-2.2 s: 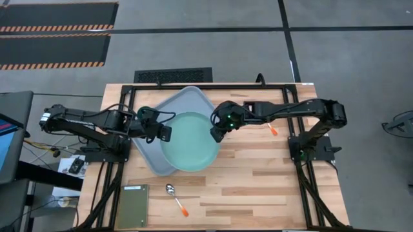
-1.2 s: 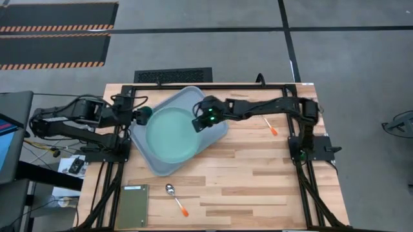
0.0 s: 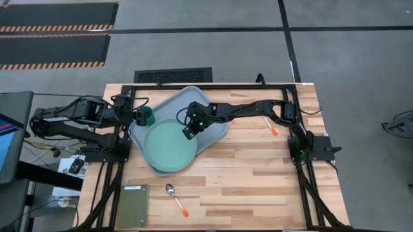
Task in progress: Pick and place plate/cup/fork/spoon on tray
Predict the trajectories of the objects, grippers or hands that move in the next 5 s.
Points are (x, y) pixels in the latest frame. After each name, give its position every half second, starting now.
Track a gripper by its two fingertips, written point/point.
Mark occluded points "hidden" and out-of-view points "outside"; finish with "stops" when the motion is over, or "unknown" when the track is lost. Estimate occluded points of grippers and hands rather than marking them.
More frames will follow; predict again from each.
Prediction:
fork with orange handle: (267, 122) (267, 122) (267, 122) (267, 122) (267, 122) (267, 122) (267, 122) (267, 122) (267, 122) (268, 122) (259, 126)
robot's left gripper: (139, 114)/(148, 114) (139, 114)/(148, 114) (139, 114)/(148, 114) (139, 114)/(148, 115) (141, 116)/(149, 117) (148, 122)/(157, 125) (154, 125)/(162, 128) stops
robot's right gripper: (187, 132)/(188, 132) (185, 132)/(187, 130) (182, 130)/(187, 127) (183, 127)/(188, 123) (211, 138)/(216, 131) (246, 130)/(252, 123) (260, 128)/(267, 123) (261, 118)/(268, 114) (262, 121)/(268, 117) (265, 120)/(265, 119) (255, 120)/(255, 120)

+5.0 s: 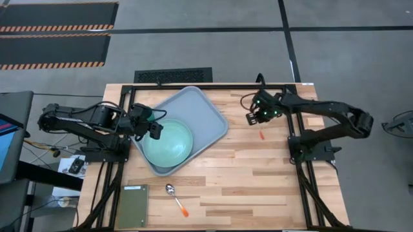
fork with orange handle: (259, 126) (234, 139) (205, 133) (198, 123) stops
robot's right gripper: (255, 120)/(255, 120) (230, 133)/(230, 133) (202, 126)/(202, 126) (194, 120)/(194, 120) (197, 117)/(197, 117) (197, 117)/(197, 117) (196, 117)/(197, 116) (197, 120)/(198, 119) (196, 122)/(198, 121) (195, 123)/(198, 121) (193, 120)/(199, 116)

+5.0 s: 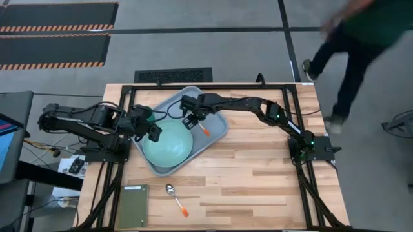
spoon with orange handle: (177, 200) (177, 200) (177, 200) (177, 198) (176, 194) (178, 195) (184, 188) (188, 164) (198, 136) (201, 132) (203, 132)
robot's left gripper: (153, 127)/(161, 130) (149, 165)/(157, 170) (166, 200)/(175, 201) (174, 195)/(183, 194) (173, 191)/(180, 190) (175, 191)/(175, 191) (189, 199)/(189, 199) (189, 167)/(189, 167) (196, 134)/(196, 134) (206, 131)/(206, 131) (203, 133)/(203, 133)
robot's right gripper: (193, 120)/(199, 116) (221, 109)/(224, 102) (241, 90)/(245, 83) (243, 89)/(247, 82) (243, 91)/(246, 85) (242, 95)/(245, 88) (243, 94)/(246, 88) (252, 110)/(251, 103) (259, 119)/(256, 112) (246, 107)/(244, 97) (221, 119)/(217, 108)

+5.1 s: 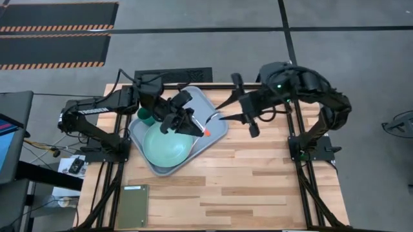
spoon with orange handle: (203, 132) (203, 133) (203, 133) (203, 132) (205, 128) (215, 116) (221, 111) (218, 104) (213, 111) (210, 117) (207, 119)
robot's left gripper: (202, 135)/(202, 135) (203, 135)/(203, 135) (204, 134)/(204, 134) (204, 134)/(204, 134) (206, 130)/(206, 131) (208, 126)/(206, 130) (196, 133)/(199, 138) (187, 128)/(190, 135) (182, 113)/(186, 119) (182, 110)/(186, 115) (182, 109)/(186, 115)
robot's right gripper: (220, 120)/(216, 109) (222, 122)/(218, 111) (216, 122)/(212, 113) (215, 112)/(214, 109) (215, 109)/(215, 109) (229, 99)/(229, 99) (230, 94)/(230, 94) (223, 94)/(223, 94) (216, 97)/(216, 97) (213, 107)/(213, 107) (206, 103)/(205, 101)

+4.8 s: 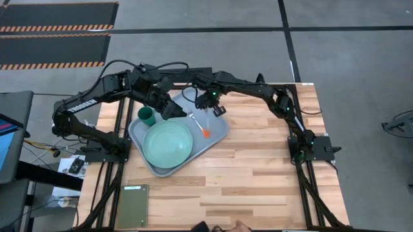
robot's left gripper: (182, 109)/(186, 115) (182, 109)/(186, 115) (179, 94)/(182, 97) (145, 71)/(150, 73) (146, 73)/(151, 76) (146, 75)/(151, 78) (158, 84)/(165, 89) (188, 96)/(195, 101) (200, 107)/(207, 111) (202, 113)/(208, 120) (211, 113)/(216, 120)
robot's right gripper: (209, 105)/(208, 104) (206, 103)/(204, 99) (204, 101)/(206, 95) (207, 109)/(212, 105) (206, 120)/(211, 116) (205, 120)/(210, 117) (209, 107)/(213, 104) (235, 91)/(239, 87) (241, 90)/(245, 87) stops

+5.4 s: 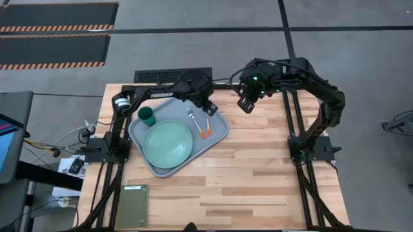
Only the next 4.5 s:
robot's left gripper: (207, 106)/(209, 108) (201, 105)/(208, 109) (203, 106)/(211, 111) (204, 108)/(209, 110) (206, 108)/(207, 108) (206, 109)/(206, 109) (202, 102)/(202, 102) (198, 104)/(198, 104) stops

